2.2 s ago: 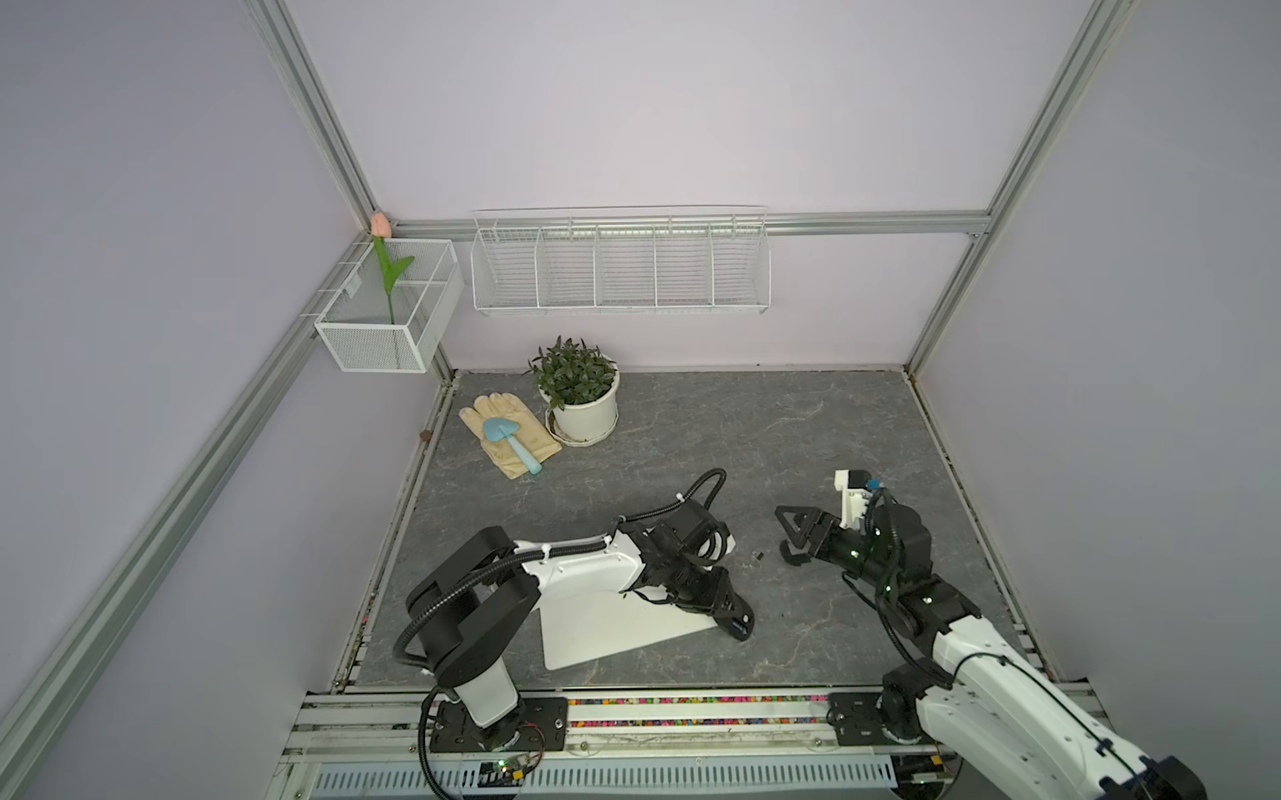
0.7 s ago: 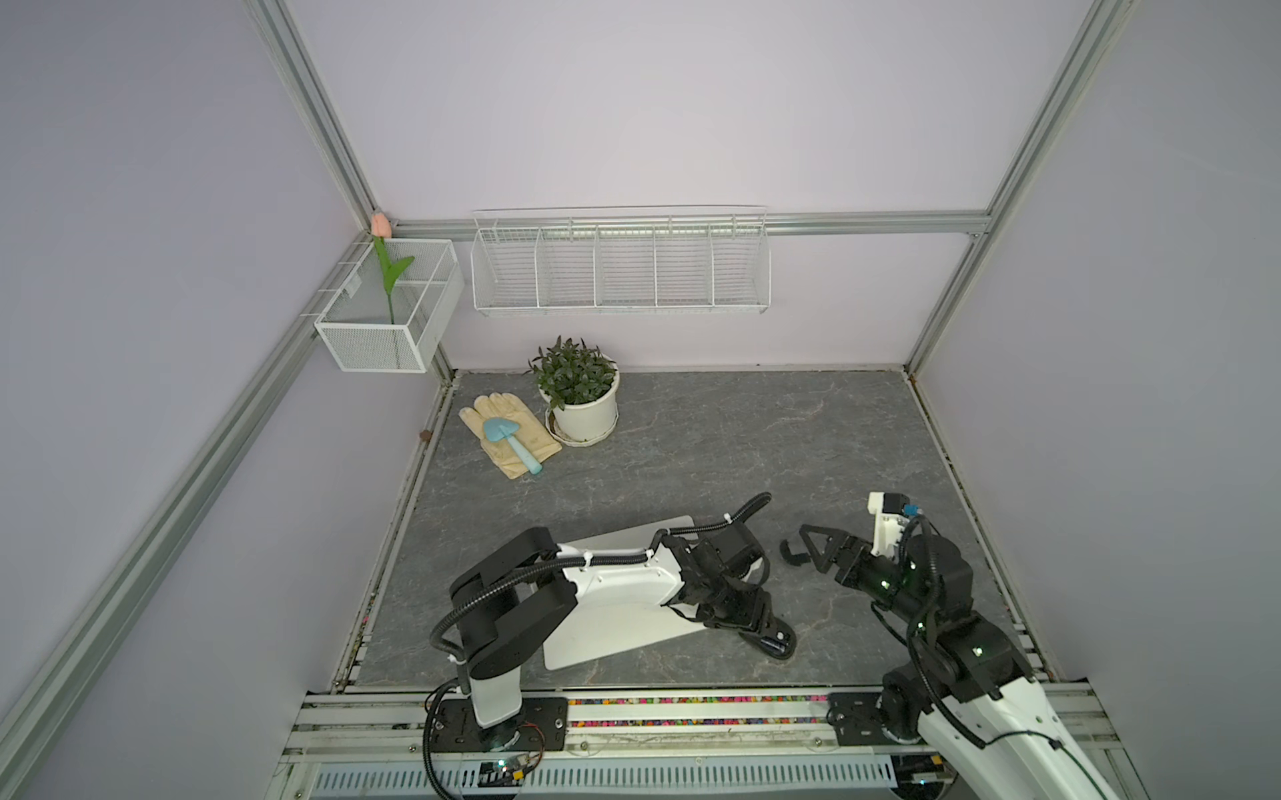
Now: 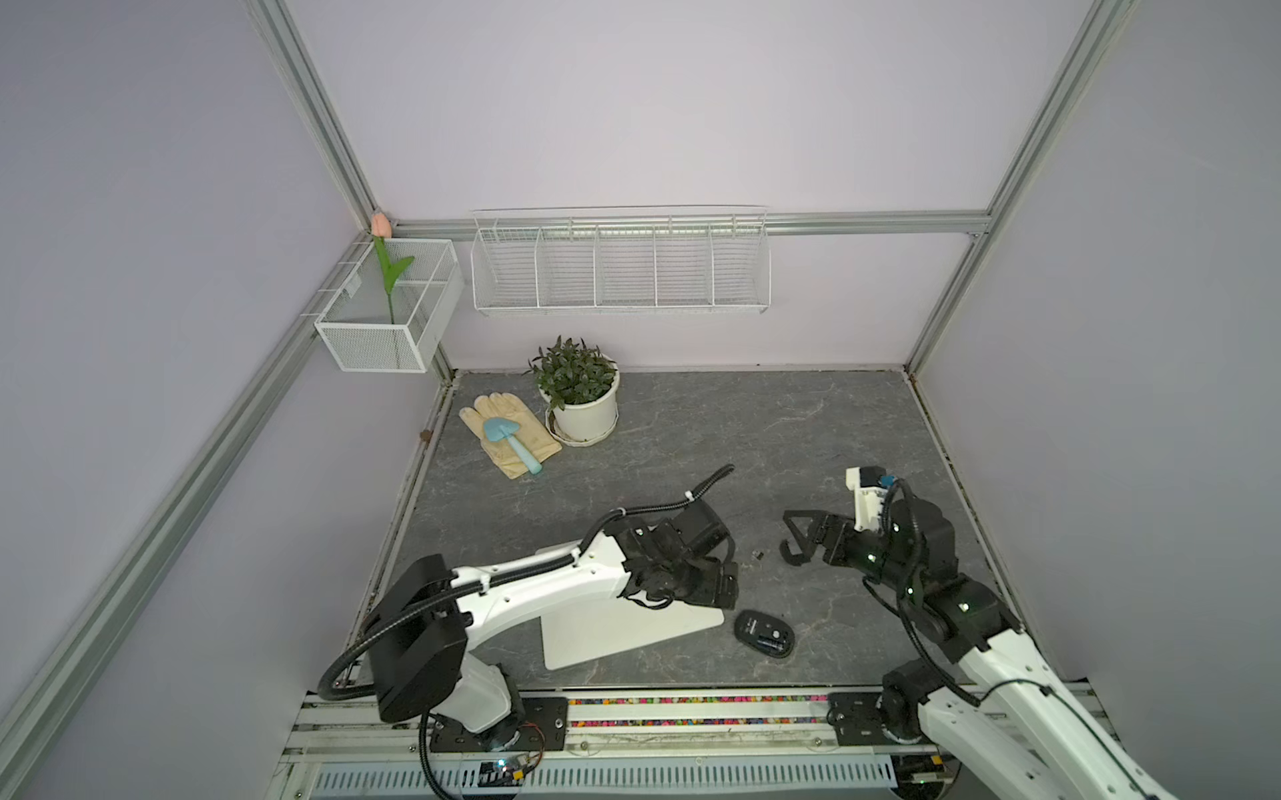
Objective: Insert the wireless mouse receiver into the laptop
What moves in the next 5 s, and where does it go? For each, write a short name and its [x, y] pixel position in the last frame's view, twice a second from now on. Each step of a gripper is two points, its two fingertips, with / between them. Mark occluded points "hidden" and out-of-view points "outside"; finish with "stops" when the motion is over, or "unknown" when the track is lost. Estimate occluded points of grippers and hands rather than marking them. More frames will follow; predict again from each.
silver laptop: [624, 588] [624, 588] [624, 588] [624, 588] [624, 588] [625, 584] [631, 572] [646, 557] [651, 547] [653, 539] [654, 532]
robot's left gripper: [681, 589]/[734, 594] [577, 628]/[625, 593] [589, 653]/[622, 602] [595, 657]/[624, 604] [595, 668]/[622, 613] [596, 668]/[619, 612] [580, 619]/[611, 572] [587, 579]/[624, 543] [594, 569]/[632, 535] [588, 559]/[625, 524] [602, 546]/[638, 513]
robot's right gripper: [784, 515]/[817, 521] [686, 502]/[720, 493] [641, 521]/[670, 506] [628, 532]/[655, 516] [624, 534]/[651, 518] [624, 536]/[651, 520] [640, 535]/[666, 522] [658, 531]/[686, 522] [661, 524]/[690, 515] [653, 513]/[682, 506] [667, 510]/[703, 498]

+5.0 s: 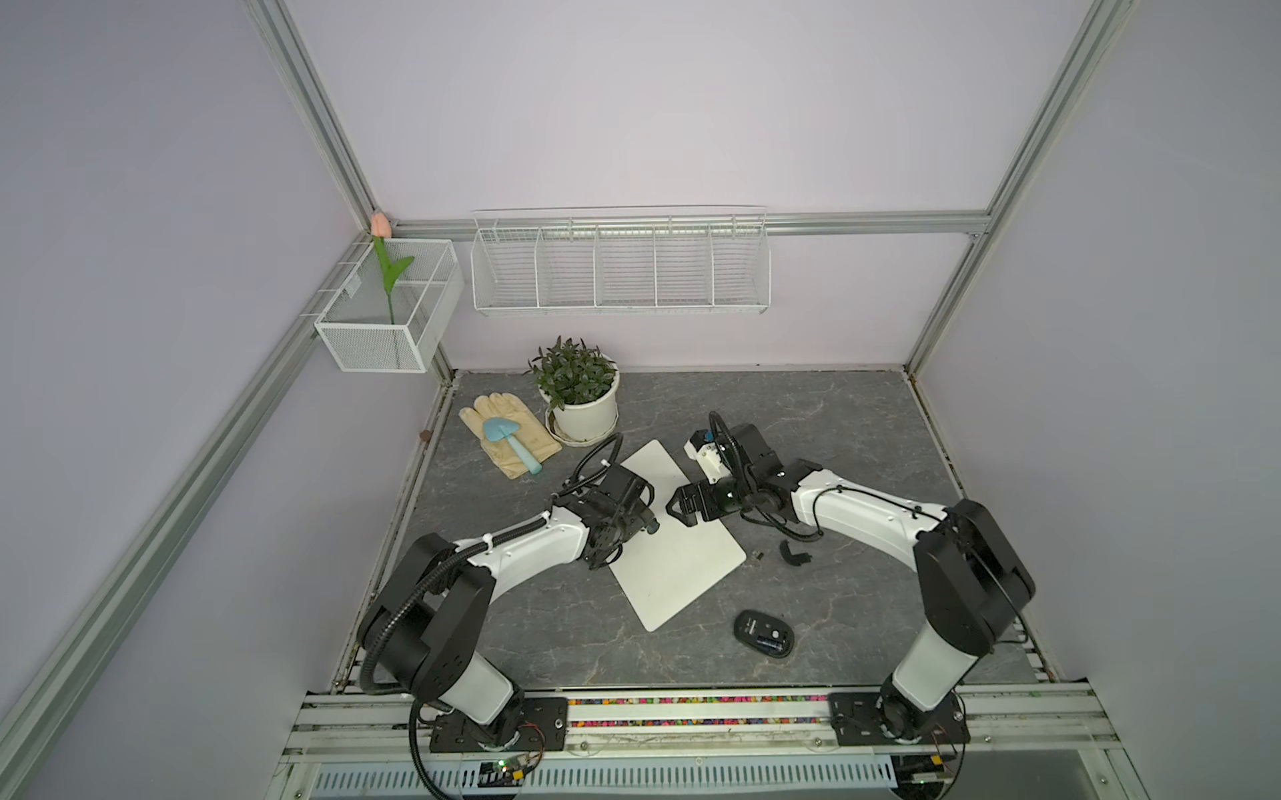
robot's right gripper: [667, 510]/[703, 498] [681, 516]/[717, 502] [753, 556]/[773, 545] [757, 567]/[774, 553] [756, 567]/[770, 553] [755, 562]/[763, 553] [756, 562]/[762, 557] [732, 605]/[738, 599] [731, 610]/[737, 605] [725, 601]/[732, 597] [727, 596]/[733, 591]

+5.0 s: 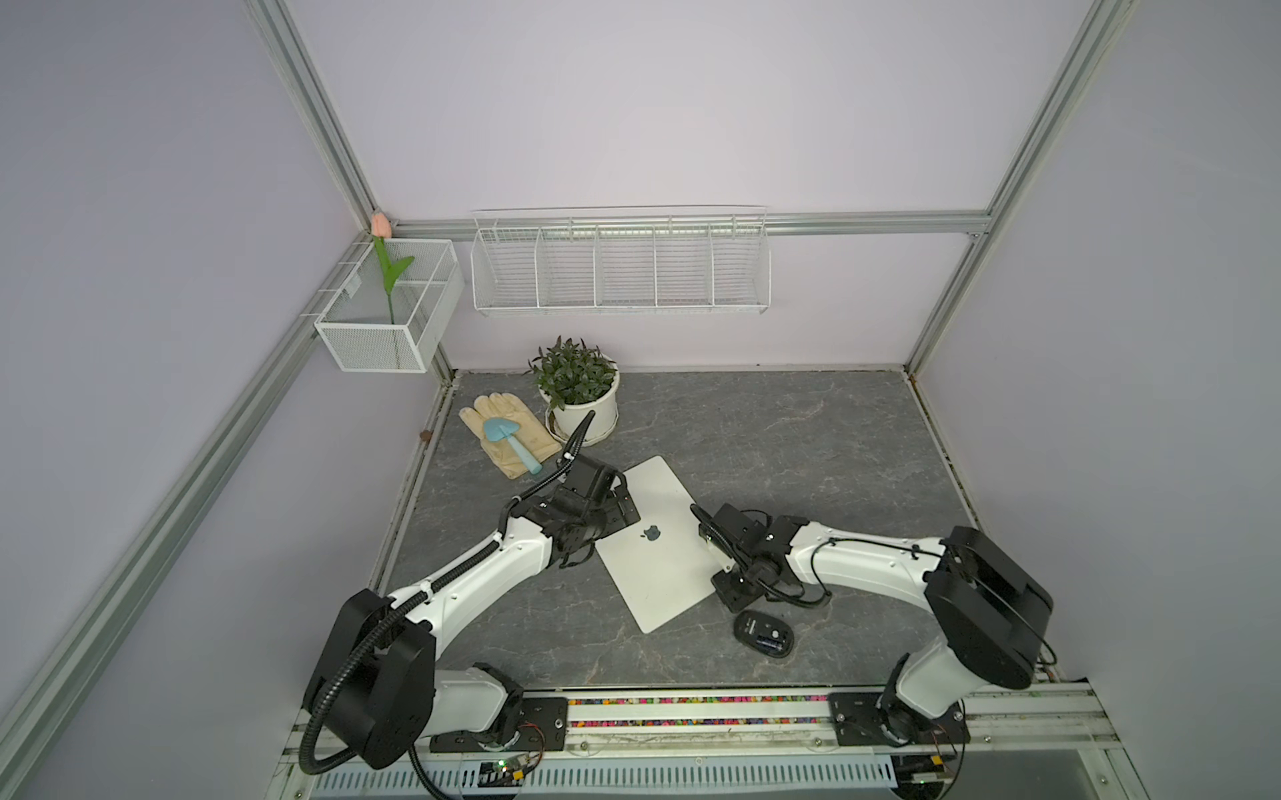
robot's left gripper: [584, 529]/[630, 506] [582, 528]/[627, 505] [582, 527]/[627, 505] [581, 527]/[626, 505] [582, 505]/[626, 482] [597, 475]/[639, 460] [615, 458]/[655, 452] stops

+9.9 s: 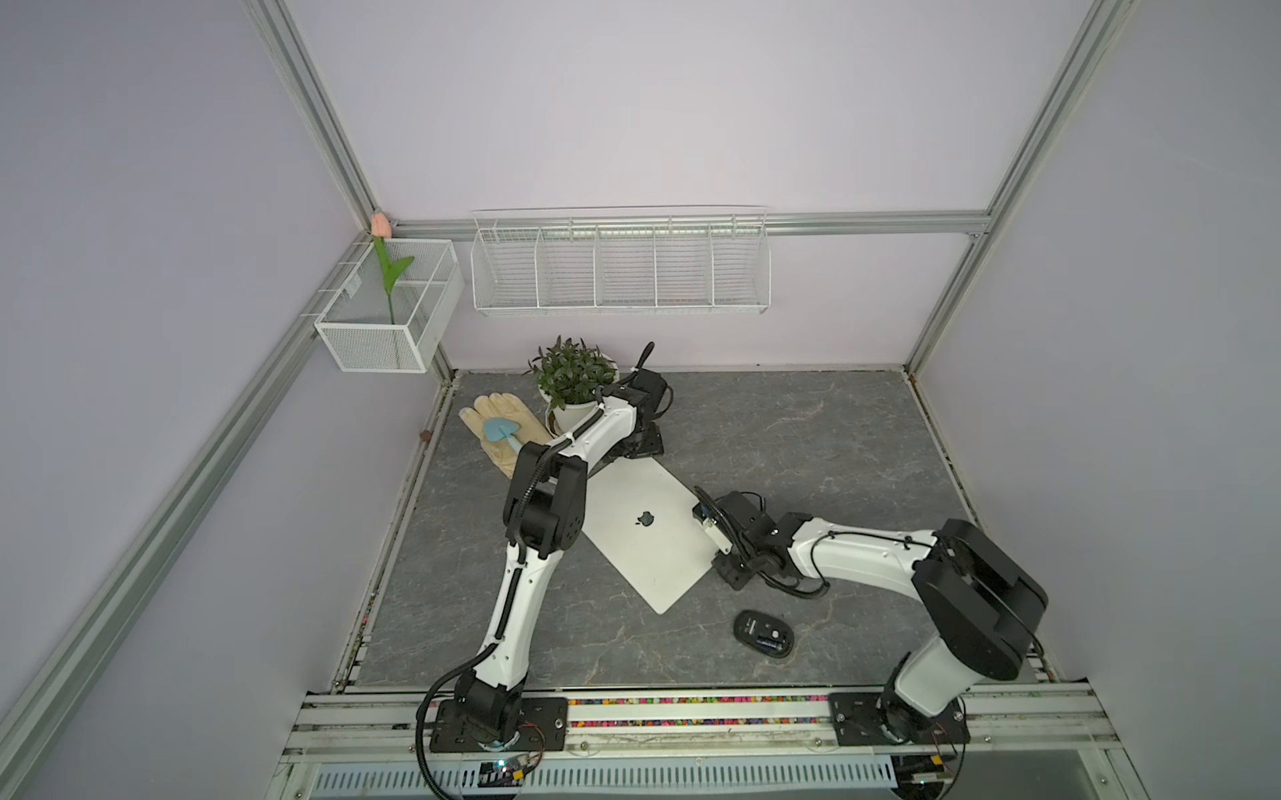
robot's left gripper: [617, 459]/[652, 455] [617, 459]/[652, 455] [617, 459]/[651, 455] [617, 459]/[651, 455] [614, 459]/[648, 454] [603, 463]/[638, 457] [608, 489]/[652, 481] [609, 478]/[658, 479] [684, 561]/[689, 622] [740, 586]/[732, 641] [758, 602]/[746, 653]
robot's right gripper: [723, 563]/[730, 556] [724, 566]/[739, 552] [738, 568]/[746, 562] [735, 565]/[737, 564] [734, 544]/[736, 544] [736, 516]/[742, 514] [733, 494]/[746, 490] [767, 467]/[792, 465] [808, 487]/[830, 497] [799, 492]/[819, 502] [800, 494]/[819, 504]

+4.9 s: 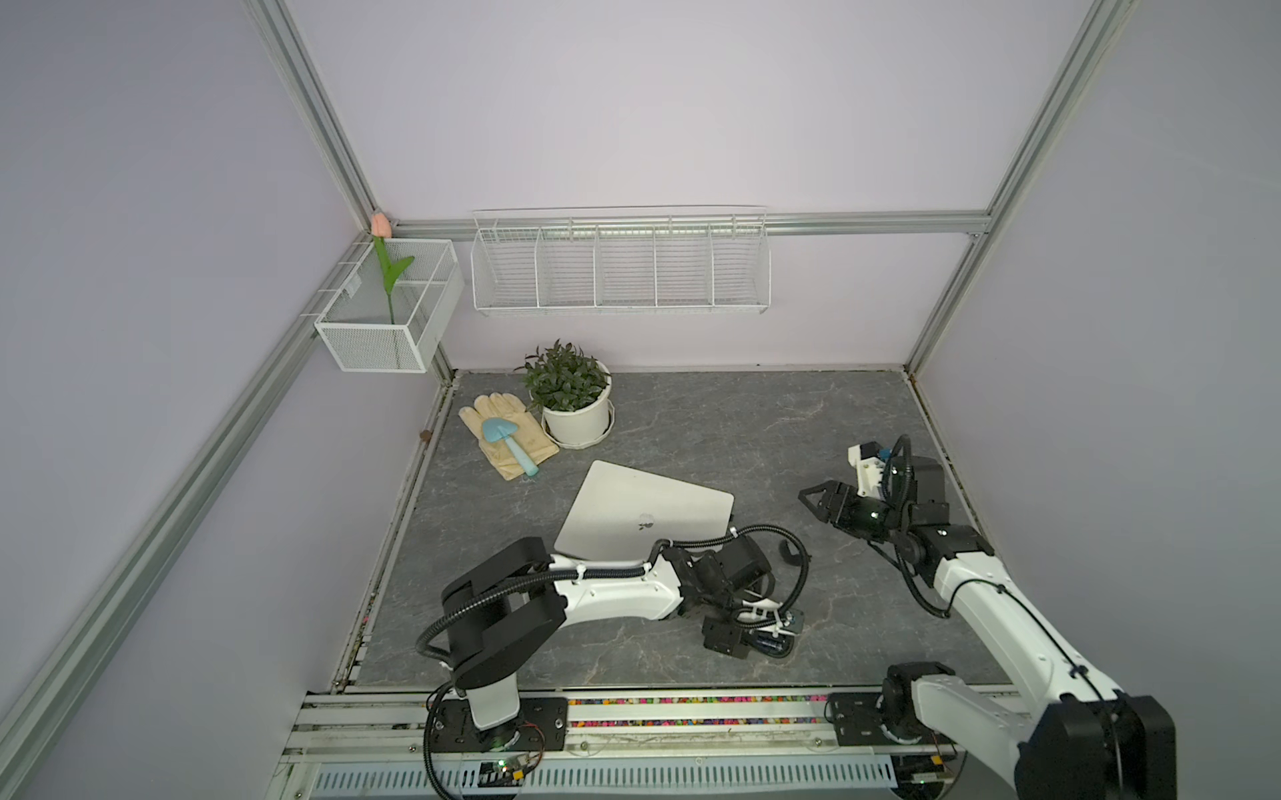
black wireless mouse: [763, 632] [764, 630] [768, 630] [770, 627] [734, 586] [697, 589] [693, 589] [693, 583] [694, 573] [697, 561] [699, 552]
black mouse battery cover: [793, 554] [793, 554] [793, 554] [793, 554] [793, 554] [793, 554] [790, 554] hidden hidden hidden [725, 520]
robot's left gripper: [759, 595]/[747, 648] [759, 606]/[750, 647] [761, 610]/[754, 649] [763, 614]/[759, 647] [729, 566]/[732, 601] [678, 578]/[684, 614] [682, 572]/[690, 609] [682, 569]/[690, 605] [681, 557]/[695, 590] [677, 535]/[695, 564] [679, 538]/[697, 567]
robot's right gripper: [800, 494]/[819, 504] [803, 493]/[822, 503] [805, 494]/[825, 504] [809, 491]/[829, 501] [792, 519]/[814, 522] [780, 561]/[801, 557] [777, 557]/[792, 553] [781, 549]/[784, 548] [774, 504]/[776, 504] [751, 520]/[751, 521] [721, 519]/[721, 520]

